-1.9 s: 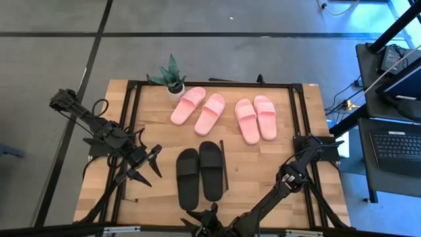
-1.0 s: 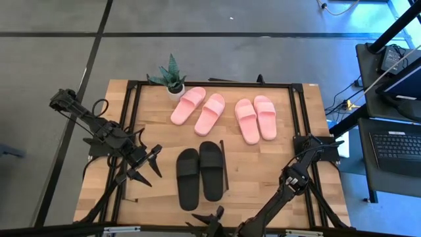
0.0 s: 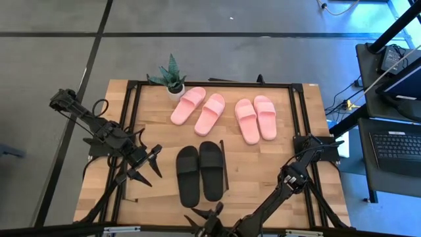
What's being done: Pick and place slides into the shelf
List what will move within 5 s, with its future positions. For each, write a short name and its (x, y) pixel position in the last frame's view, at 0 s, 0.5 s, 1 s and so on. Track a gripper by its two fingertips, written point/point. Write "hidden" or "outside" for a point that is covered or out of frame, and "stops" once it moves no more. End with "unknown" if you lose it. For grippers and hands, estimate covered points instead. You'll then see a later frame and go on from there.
robot's left gripper: (161, 178)/(152, 186) (161, 178)/(152, 186) (161, 178)/(153, 186) (163, 175)/(155, 184) (163, 177)/(154, 184) (171, 164)/(165, 173) (179, 158)/(174, 167) (178, 158)/(171, 167) (180, 153)/(174, 163) (185, 157)/(182, 167) (191, 173)/(190, 183)
robot's right gripper: (185, 216)/(191, 209) (185, 212)/(190, 206) (186, 217)/(191, 210) (199, 216)/(204, 208) (230, 185)/(236, 180) (233, 158)/(236, 150) (228, 137)/(231, 129) (214, 99)/(216, 92) (213, 94)/(215, 89) (238, 102)/(241, 98) (241, 109)/(244, 105)

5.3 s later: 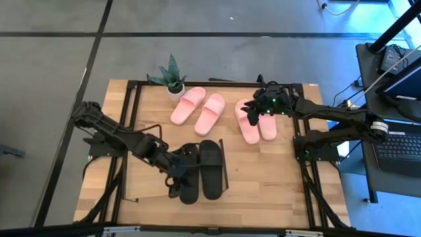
robot's left gripper: (192, 177)/(192, 186) (196, 169)/(196, 178) (196, 167)/(197, 176) (197, 168)/(198, 177) (193, 141)/(191, 153) (183, 122)/(182, 131) (176, 159)/(172, 168) (172, 201)/(171, 209) (156, 215)/(158, 223) (155, 201)/(158, 209) (157, 193)/(161, 201)
robot's right gripper: (241, 108)/(244, 104) (241, 108)/(244, 104) (241, 108)/(244, 104) (241, 108)/(244, 104) (244, 110)/(246, 105) (251, 106)/(254, 101) (250, 100)/(254, 95) (250, 94)/(254, 90) stops

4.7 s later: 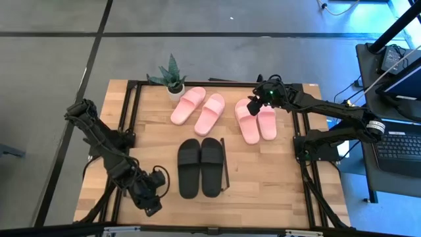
pink slide: (266, 117) (266, 117) (266, 117) (266, 117) (266, 117) (266, 117) (266, 117) (266, 116) (265, 112) (264, 109) (264, 120)
robot's left gripper: (156, 197)/(159, 205) (157, 193)/(161, 201) (166, 184)/(166, 193) (168, 132)/(170, 141) (168, 116)/(168, 125) (165, 112)/(166, 121) (165, 109)/(166, 117) stops
robot's right gripper: (249, 97)/(253, 93) (249, 97)/(253, 93) (249, 97)/(253, 93) (260, 105)/(264, 100) (263, 108)/(266, 102) (266, 112)/(267, 106) (264, 112)/(265, 107) (264, 110)/(266, 104) (266, 108)/(267, 106) (269, 97)/(269, 97) (268, 110)/(268, 109)

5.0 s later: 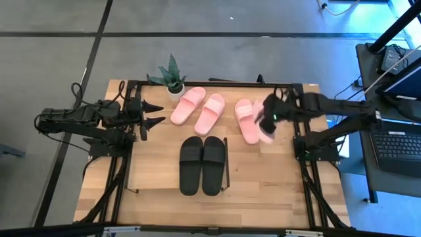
pink slide: (264, 120) (267, 187) (247, 235) (221, 229) (212, 227) (209, 226) stops
robot's left gripper: (164, 109)/(166, 117) (166, 115)/(166, 124) (166, 120)/(165, 128) (166, 127)/(163, 135) (164, 135)/(159, 144) (163, 136)/(159, 144) (163, 136)/(159, 144) (154, 149)/(145, 156) (148, 164)/(136, 171) (151, 164)/(141, 171) (151, 164)/(141, 171)
robot's right gripper: (268, 110)/(268, 109) (264, 173)/(264, 173) (245, 220)/(245, 219) (221, 216)/(221, 215) (208, 213)/(209, 212) (211, 214)/(211, 213) (211, 215)/(211, 214) (211, 220)/(213, 213) stops

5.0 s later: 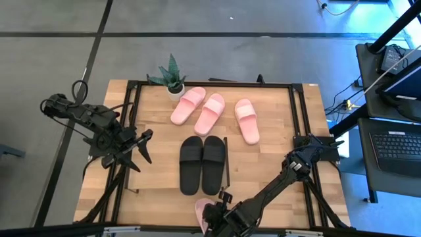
robot's left gripper: (151, 164)/(141, 171) (151, 164)/(141, 171) (151, 163)/(141, 171) (153, 162)/(144, 169) (156, 158)/(147, 166) (158, 157)/(150, 165) (159, 155)/(152, 163) stops
robot's right gripper: (208, 220)/(210, 212) (210, 222)/(212, 214) outside/(215, 229) outside outside outside outside outside outside outside outside

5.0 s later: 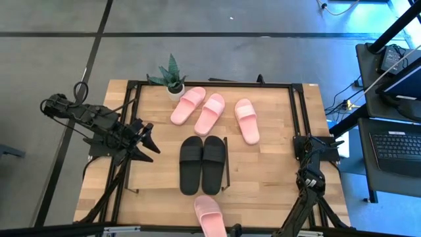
pink slide: (210, 221) (210, 219) (210, 213) (209, 197) (208, 193) (208, 190) stops
robot's left gripper: (160, 153)/(154, 161) (160, 153)/(154, 161) (160, 153)/(154, 161) (160, 154)/(153, 161) (159, 155)/(152, 163) (159, 155)/(152, 163) (159, 155)/(152, 163) (159, 155)/(152, 163) (159, 155)/(152, 163) (159, 155)/(152, 163) (155, 162)/(146, 171)
robot's right gripper: outside outside outside (211, 215)/(211, 215) (209, 211)/(209, 211) (207, 207)/(207, 207) (206, 207)/(206, 206) (205, 209)/(206, 205) (206, 212)/(207, 206) (203, 213)/(205, 206) (206, 227)/(207, 220)

